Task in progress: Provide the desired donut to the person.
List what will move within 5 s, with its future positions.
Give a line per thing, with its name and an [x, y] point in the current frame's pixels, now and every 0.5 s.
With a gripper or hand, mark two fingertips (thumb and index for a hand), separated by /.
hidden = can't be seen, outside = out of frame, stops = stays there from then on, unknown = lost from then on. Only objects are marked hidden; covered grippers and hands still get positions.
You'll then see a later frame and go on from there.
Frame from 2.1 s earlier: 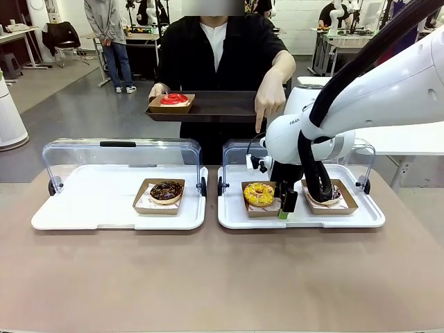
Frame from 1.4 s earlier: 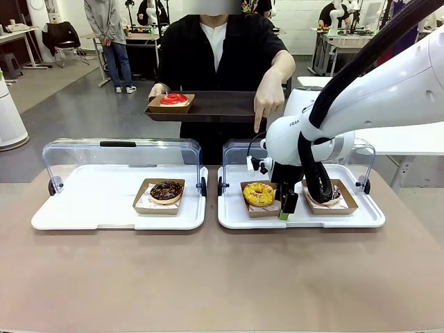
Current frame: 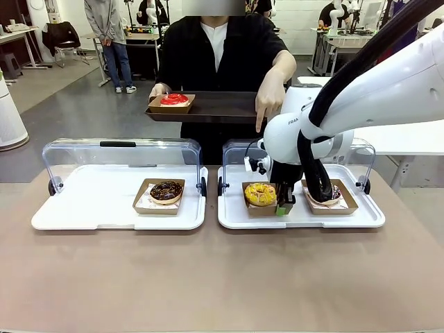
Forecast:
yellow donut in cardboard box: [265, 198] [279, 192] [288, 162] [285, 140] [283, 127] [283, 127] [281, 125] [270, 115] [248, 117] [239, 128] [239, 135]
red donut in cardboard box: [172, 103] [171, 103] [170, 105] [166, 112] [164, 119] [163, 127] [162, 133] stops
dark serving tray: [208, 106] [207, 107] [205, 109] [206, 115] [207, 122] [208, 129] [210, 134] stops
white stepladder: hidden hidden hidden hidden hidden hidden hidden hidden [14, 146] [50, 113] [111, 99]
hand on the left: [159, 96]/[151, 104] [158, 96]/[151, 104] [157, 96]/[149, 105] [152, 101]/[144, 110] [148, 107]/[141, 115] [146, 113]/[138, 121] stops
hand on the right: [257, 112]/[258, 132] [259, 105]/[264, 109] [262, 102]/[266, 110] [265, 105]/[272, 113] [269, 109]/[278, 118] [273, 115]/[281, 126] [277, 120]/[284, 133] [280, 120]/[281, 139] [283, 119]/[282, 139] stops
passer-by's hand: outside outside outside outside outside outside outside outside outside [33, 68]/[32, 78] [112, 60]/[108, 69]
robot's right gripper: [279, 213]/[279, 213] [295, 200]/[295, 200] [307, 169]/[307, 170] [303, 134]/[303, 134] [303, 132]/[303, 133] [303, 132]/[304, 133] [303, 132]/[304, 133] [287, 116]/[287, 117] [261, 126]/[261, 126] [252, 135]/[252, 137] [251, 132]/[252, 139]

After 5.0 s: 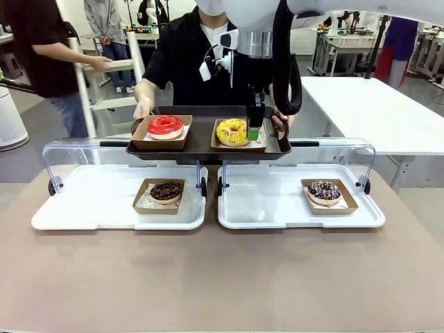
yellow donut in cardboard box: [239, 135] [238, 133] [236, 132] [234, 132] [234, 128] [249, 117] [282, 102] [318, 90] [336, 89] [356, 94] [373, 100]
red donut in cardboard box: [162, 132] [162, 130] [160, 129] [157, 129] [158, 126] [178, 117] [224, 107] [283, 99] [329, 103] [362, 109] [387, 116]
dark serving tray: [210, 133] [210, 132] [207, 130] [204, 130] [204, 127] [220, 118] [255, 108] [298, 97] [326, 98] [351, 103] [373, 110]
white stepladder: [111, 99] [158, 92] hidden [267, 79] [290, 80] [327, 83] [361, 88] [395, 96] [421, 108] [433, 123] [438, 139]
hand on the left: [144, 115]/[137, 123] [144, 114]/[137, 123] [142, 114]/[135, 122] [139, 114]/[131, 122] [139, 111]/[132, 119] [157, 106]/[153, 116] [199, 99]/[202, 115] [256, 95]/[262, 111] [312, 105]/[313, 114] [351, 116]/[348, 122] [382, 127]/[377, 133]
hand on the right: [284, 119]/[281, 138] [283, 117]/[280, 137] [281, 116]/[278, 134] [278, 115]/[275, 134] [277, 112]/[274, 130] [280, 104]/[281, 118] [289, 90]/[301, 95] [300, 79]/[318, 83] [304, 79]/[320, 81] [321, 86]/[333, 87] [337, 94]/[348, 94]
passer-by's hand: [112, 60]/[108, 69] [155, 52]/[153, 60] outside outside outside [327, 51]/[323, 58] [360, 53]/[356, 60] [392, 58]/[385, 65] [431, 70]/[426, 76] outside outside
robot's right gripper: [251, 132]/[252, 139] [251, 124]/[254, 139] [252, 122]/[255, 138] [268, 85]/[277, 99] [359, 63]/[373, 73] [401, 93]/[419, 105] [396, 75]/[416, 89] stops

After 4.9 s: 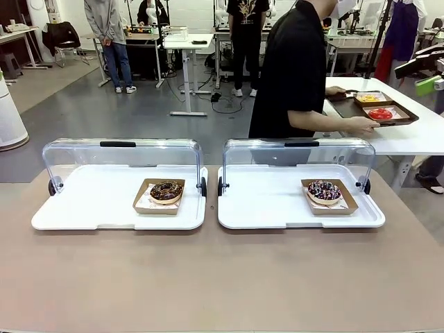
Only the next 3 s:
yellow donut in cardboard box: [372, 99] [379, 106] [380, 110] stops
red donut in cardboard box: [385, 114] [392, 121] stops
dark serving tray: [371, 109] [378, 116] stops
white stepladder: [438, 135] [434, 152] [428, 158] stops
hand on the left: [379, 125]/[373, 130] [389, 134]/[387, 140] stops
hand on the right: [336, 93]/[346, 92] [343, 99]/[354, 99] [345, 101]/[357, 101] stops

